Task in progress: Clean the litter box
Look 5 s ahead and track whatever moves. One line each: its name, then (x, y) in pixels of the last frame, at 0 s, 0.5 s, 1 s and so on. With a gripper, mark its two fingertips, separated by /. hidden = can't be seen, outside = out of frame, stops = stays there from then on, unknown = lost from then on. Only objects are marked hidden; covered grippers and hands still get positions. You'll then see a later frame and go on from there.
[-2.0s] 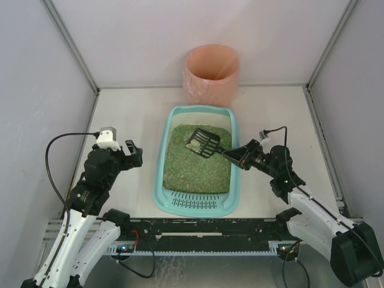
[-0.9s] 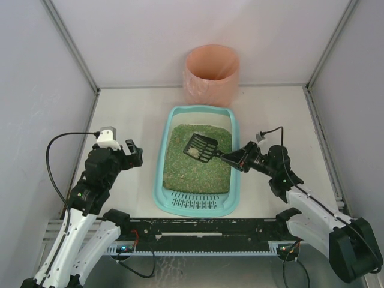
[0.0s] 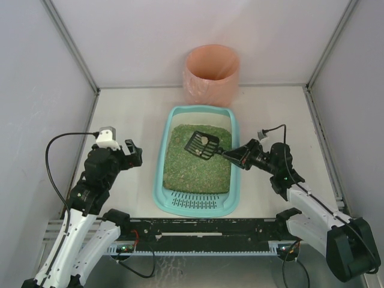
black slotted litter scoop: (208, 147) (212, 140) (205, 143) (207, 131) (215, 100) (230, 57) (220, 53) (223, 50) (217, 77) (205, 122) (197, 130)
large beige clump: (204, 140) (200, 143) (199, 137) (202, 125) (212, 93) (223, 55) hidden hidden hidden hidden hidden
small beige clump: (198, 152) (202, 146) (195, 148) (196, 136) (204, 105) (221, 62) hidden hidden hidden hidden hidden
robot's right gripper: (222, 154)/(222, 155) (225, 149)/(226, 150) (222, 149)/(222, 150) (222, 146)/(222, 147) (230, 110)/(230, 110) (237, 64)/(238, 64) (227, 63)/(228, 62) (230, 57)/(231, 56) (227, 85)/(229, 84) (215, 125)/(216, 125) (203, 129)/(205, 129)

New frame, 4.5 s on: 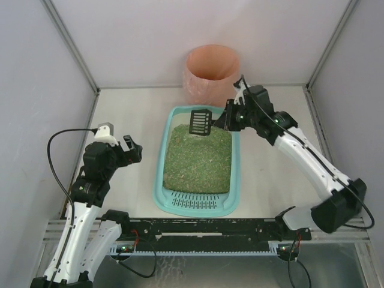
black slotted litter scoop: (205, 122) (197, 130) (194, 134) (186, 136) (188, 140) (191, 140) (203, 140) (206, 139) (208, 137) (217, 100) (227, 61)
small beige clump: (178, 140) (178, 140) (178, 140) (178, 140) (178, 140) (181, 140) (197, 138) (196, 141) (195, 141) (203, 104) (215, 65)
robot's right gripper: (215, 125)/(216, 125) (203, 129)/(204, 129) (200, 131)/(201, 131) (191, 135)/(192, 135) (195, 139)/(196, 139) (202, 139)/(203, 140) (215, 143)/(215, 144) (221, 143)/(221, 144) (222, 142)/(222, 142) (232, 110)/(233, 111) (240, 61)/(241, 62)

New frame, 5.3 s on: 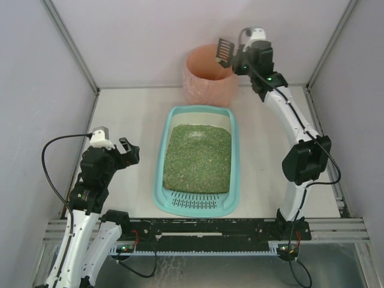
black slotted litter scoop: (228, 55) (232, 63) (236, 72) (231, 91) (219, 117) (207, 143) (206, 141) (201, 143) (195, 149) (193, 151) (194, 154)
robot's left gripper: (118, 152)/(138, 147) (117, 152)/(137, 147) (137, 151)/(157, 150) (137, 151)/(157, 150) (135, 139)/(155, 146) (163, 130)/(178, 151) (177, 120)/(192, 139) (182, 128)/(193, 148) (196, 142)/(201, 158) (200, 152)/(203, 163) (202, 155)/(203, 159)
robot's right gripper: (231, 61)/(233, 61) (228, 62)/(229, 61) (243, 76)/(245, 75) (237, 124)/(238, 123) (225, 156)/(226, 156) (216, 155)/(217, 155) (214, 142)/(216, 142) (214, 144)/(215, 144) (207, 153)/(208, 153) (206, 155)/(207, 155) (206, 159)/(208, 159)

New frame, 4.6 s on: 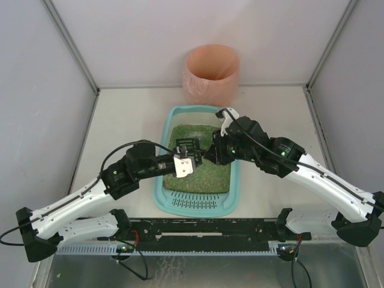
black slotted litter scoop: (193, 152) (194, 155) (196, 157) (199, 159) (200, 159) (198, 159) (203, 156) (191, 160) (185, 163) (179, 167) (175, 170)
robot's left gripper: (201, 152)/(203, 163) (203, 157)/(203, 157) (204, 157)/(204, 157) (205, 155)/(205, 155) (205, 154)/(205, 154) (202, 144)/(207, 156) (170, 123)/(187, 135) (147, 138)/(163, 138) (154, 146)/(167, 146) (159, 154)/(170, 155) (162, 156)/(171, 157)
robot's right gripper: (205, 156)/(207, 156) (207, 159)/(208, 158) (207, 149)/(214, 148) (207, 146)/(213, 145) (206, 147)/(210, 146) (210, 146)/(211, 146) (211, 146)/(212, 146) (196, 150)/(197, 149) (189, 153)/(190, 152) (182, 159)/(184, 159) (180, 161)/(181, 161)

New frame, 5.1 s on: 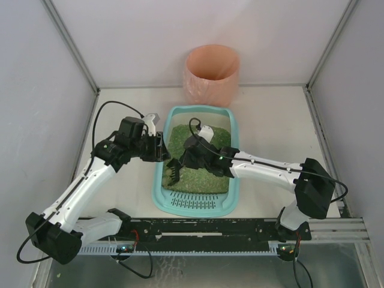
black slotted litter scoop: (175, 170) (177, 171) (182, 162) (201, 154) (206, 153) (207, 151) (209, 144) (216, 110) (218, 61) (232, 43) (228, 40)
round greenish-beige clump: (168, 172) (170, 172) (174, 162) (190, 153) (199, 149) (204, 145) (203, 143) (206, 110) (209, 60) (222, 49) hidden
robot's left gripper: (162, 156)/(171, 157) (160, 151)/(169, 152) (154, 143)/(165, 143) (146, 136)/(158, 136) (145, 133)/(157, 133) (144, 133)/(156, 133) (140, 132)/(152, 132) (136, 131)/(149, 130) stops
robot's right gripper: (180, 162)/(181, 162) (189, 166)/(190, 166) (196, 155)/(197, 155) (218, 147)/(219, 148) (227, 148)/(228, 149) (228, 149)/(228, 150) (230, 144)/(230, 145) (237, 112)/(237, 113) (236, 63)/(236, 64) (241, 40)/(242, 41) (231, 41)/(233, 40)

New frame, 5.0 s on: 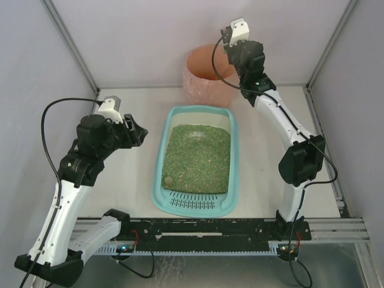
black slotted litter scoop: (228, 40) (219, 59) (201, 111) (194, 157) (196, 167) (187, 173) (179, 175) (175, 174) (178, 170) (177, 168) (171, 168)
round greenish-beige clump: (169, 180) (169, 180) (169, 180) (169, 180) (169, 180) (168, 180) (166, 179) (164, 177) (164, 174) (164, 172) hidden
robot's left gripper: (135, 132)/(146, 131) (135, 132)/(147, 132) (143, 137)/(154, 137) (152, 144)/(162, 145) (156, 150)/(165, 152) (163, 158)/(169, 159) (164, 162)/(170, 163) (166, 164)/(171, 165) stops
robot's right gripper: (231, 41)/(233, 40) (227, 42)/(228, 41) (219, 95)/(220, 95) (201, 149)/(203, 149) (199, 160)/(200, 160) (189, 167)/(190, 166) (184, 167)/(185, 168) (186, 166)/(187, 166) (193, 157)/(194, 157) (190, 158)/(192, 159) (185, 160)/(186, 160)

